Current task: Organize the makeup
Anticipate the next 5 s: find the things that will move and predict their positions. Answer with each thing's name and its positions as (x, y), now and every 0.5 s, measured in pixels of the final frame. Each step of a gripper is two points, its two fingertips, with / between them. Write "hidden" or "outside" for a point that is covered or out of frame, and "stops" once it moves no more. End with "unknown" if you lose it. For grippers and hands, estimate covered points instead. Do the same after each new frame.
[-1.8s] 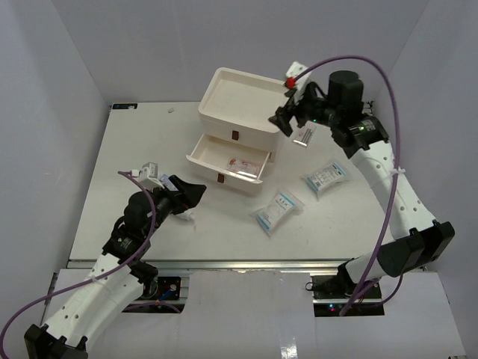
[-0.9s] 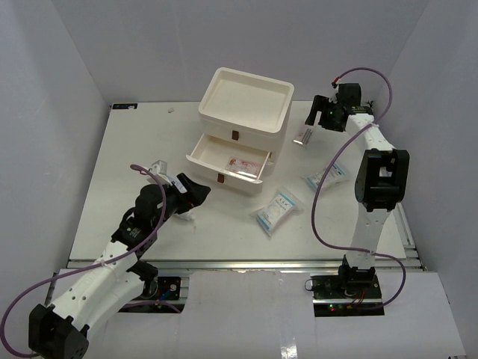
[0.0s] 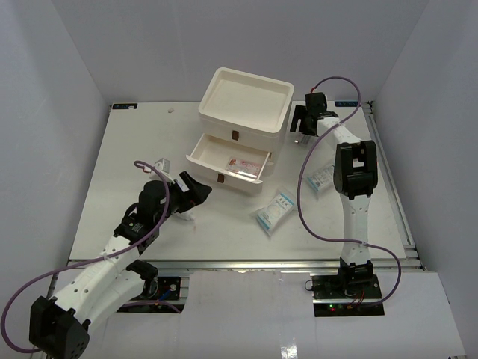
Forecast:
white drawer with brown tab: (229, 163) (229, 163) (229, 163) (229, 163) (229, 163) (229, 163) (229, 163) (230, 162) (230, 162) (233, 159) (240, 151)
flat pink makeup case: (243, 167) (243, 167) (243, 167) (243, 167) (243, 167) (243, 167) (244, 167) (245, 167) (245, 167) (247, 164) (253, 158)
clear eyelash case: (305, 134) (305, 133) (308, 131) (317, 125) (290, 122) (236, 146) (234, 153) (235, 162) (235, 162) (238, 160) (244, 154)
robot's left gripper: (192, 195)/(210, 188) (192, 195)/(210, 188) (192, 195)/(210, 188) (198, 192)/(215, 186) (200, 187)/(218, 182) (199, 188)/(216, 183) (200, 191)/(216, 185) (205, 194)/(219, 188) (213, 190)/(224, 185) (219, 178)/(228, 176) (232, 169)/(239, 167)
robot's right gripper: (296, 130)/(316, 134) (297, 134)/(316, 137) (300, 134)/(316, 137) (319, 123)/(335, 123) (282, 140)/(290, 121) (240, 158)/(242, 138) (236, 164)/(240, 142) (238, 155)/(239, 126) (252, 132)/(258, 111) (251, 131)/(254, 122) (254, 124)/(256, 120)

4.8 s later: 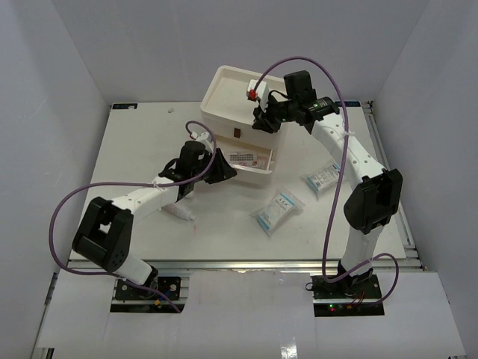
white drawer organizer: (246, 120) (257, 114) (261, 112) (261, 112) (261, 112) (250, 119) stops
white drawer with brown tab: (238, 154) (245, 146) (243, 144) (241, 144) (240, 144) (244, 156) (246, 156) (249, 142) (250, 138) stops
flat pink makeup case: (251, 161) (257, 152) (255, 150) (254, 150) (253, 150) (257, 159) (258, 159) (263, 148) hidden hidden hidden
clear eyelash case: (242, 157) (248, 148) (246, 144) (246, 144) (245, 144) (249, 156) (250, 156) (254, 146) hidden hidden hidden
robot's left gripper: (228, 173)/(235, 171) (235, 165)/(241, 164) (225, 158)/(233, 156) (213, 150)/(224, 148) (210, 165)/(221, 163) (213, 167)/(223, 166) (217, 167)/(227, 166) (220, 144)/(231, 144) (221, 139)/(231, 138) (221, 150)/(229, 149) (232, 150)/(239, 149)
robot's right gripper: (252, 127)/(253, 123) (258, 120)/(259, 116) (249, 125)/(255, 110) (238, 114)/(246, 102) (239, 108)/(241, 105) (238, 121)/(240, 118) stops

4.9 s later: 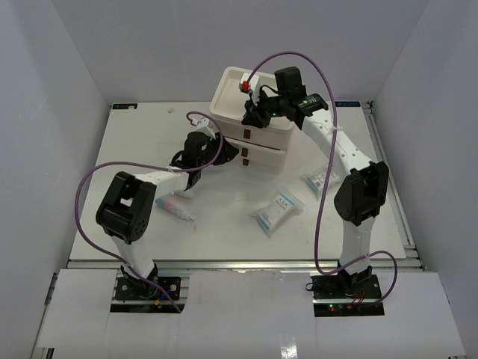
white drawer with brown tab: (251, 150) (251, 150) (251, 150) (251, 150) (251, 149) (252, 148) (251, 150) (247, 162) (243, 171) stops
robot's left gripper: (231, 152)/(238, 150) (233, 146)/(240, 144) (230, 150)/(238, 148) (237, 164)/(245, 162) (242, 163)/(251, 162) (245, 160)/(247, 160) (245, 161)/(245, 161) (240, 178)/(240, 178) (230, 184)/(238, 184) (208, 171)/(226, 171) (176, 193)/(194, 181)
robot's right gripper: (242, 122)/(243, 119) (242, 122)/(243, 119) (242, 122)/(243, 119) (242, 122)/(243, 119) (242, 122)/(243, 118) (242, 121)/(244, 118) (242, 121)/(244, 118) (243, 121)/(244, 118) (242, 128)/(249, 112) (270, 146)/(274, 117) (237, 194)/(238, 170)

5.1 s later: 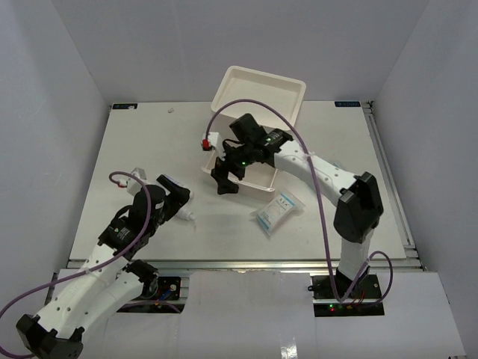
white bottle with blue print: (176, 186) (176, 186) (176, 186) (178, 184) (179, 174) (196, 143) (241, 163) (240, 168) (243, 166) (242, 167) (240, 169)
pink and teal bottle: (176, 207) (176, 207) (176, 207) (176, 207) (176, 207) (176, 207) (176, 207) (176, 207) (175, 207) (176, 205) (191, 188)
robot's left gripper: (171, 204)/(187, 190) (152, 225)/(163, 205) (149, 231)/(158, 211) (154, 235)/(164, 214) (161, 234)/(171, 213) (175, 222)/(189, 203) (177, 213)/(191, 194) (176, 217)/(190, 197) (176, 217)/(190, 198) (178, 218)/(186, 208) (208, 184)/(217, 174)
robot's right gripper: (218, 192)/(222, 170) (174, 182)/(186, 163) (173, 188)/(184, 172) (177, 188)/(183, 178) (173, 184)/(177, 175) (229, 145)/(233, 133) (252, 173)/(255, 162) (245, 170)/(250, 153) (249, 154)/(252, 131) (275, 128)/(283, 109) (290, 127)/(299, 109)

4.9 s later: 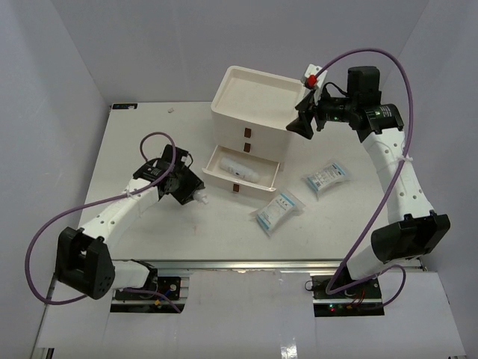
white drawer with brown tab: (242, 172) (242, 172) (242, 172) (242, 172) (242, 172) (242, 172) (242, 172) (246, 164) (250, 154) (252, 150) (253, 148)
pink and teal bottle: (187, 189) (211, 178) (234, 167) (252, 159) (252, 159) (252, 159) (252, 159) hidden hidden hidden hidden
robot's left gripper: (194, 197)/(203, 188) (235, 174)/(244, 164) (243, 167)/(251, 155) (244, 163)/(257, 146) (217, 180)/(224, 176) (218, 196)/(220, 195) (228, 188)/(230, 187) (236, 176)/(238, 175) (240, 161)/(241, 160) (239, 158)/(241, 155) (233, 163)/(238, 157)
robot's right gripper: (286, 127)/(296, 108) (298, 131)/(309, 113) (300, 134)/(311, 116) (297, 140)/(304, 121) (266, 125)/(272, 103) (258, 127)/(264, 110) (260, 126)/(262, 121) (260, 126)/(262, 122) (260, 127)/(262, 122) (260, 127)/(262, 122) (259, 133)/(267, 113)

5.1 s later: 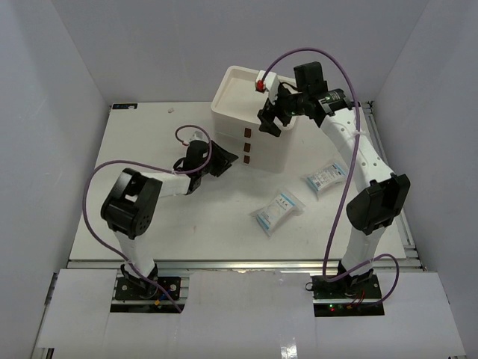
white and blue cotton pad packet: (277, 212) (277, 212) (277, 212) (277, 212) (276, 215) (275, 215) (273, 180) (256, 106) (252, 90) stops
robot's left gripper: (231, 163)/(237, 156) (225, 171)/(241, 171) (252, 187)/(270, 196) (268, 194)/(279, 201) (274, 206)/(278, 209) (274, 208)/(274, 208) (275, 166)/(275, 166) (250, 74)/(250, 74) (241, 78)/(251, 77) (206, 82)/(231, 82) (176, 163)/(198, 158)
robot's right gripper: (260, 128)/(269, 107) (321, 124)/(338, 100) (325, 172)/(339, 158) (328, 176)/(341, 167) (328, 177)/(339, 168) (327, 180)/(338, 171) (327, 180)/(338, 173) (328, 181)/(339, 173) (328, 181)/(340, 175) (326, 180)/(339, 185) (327, 174)/(341, 186)

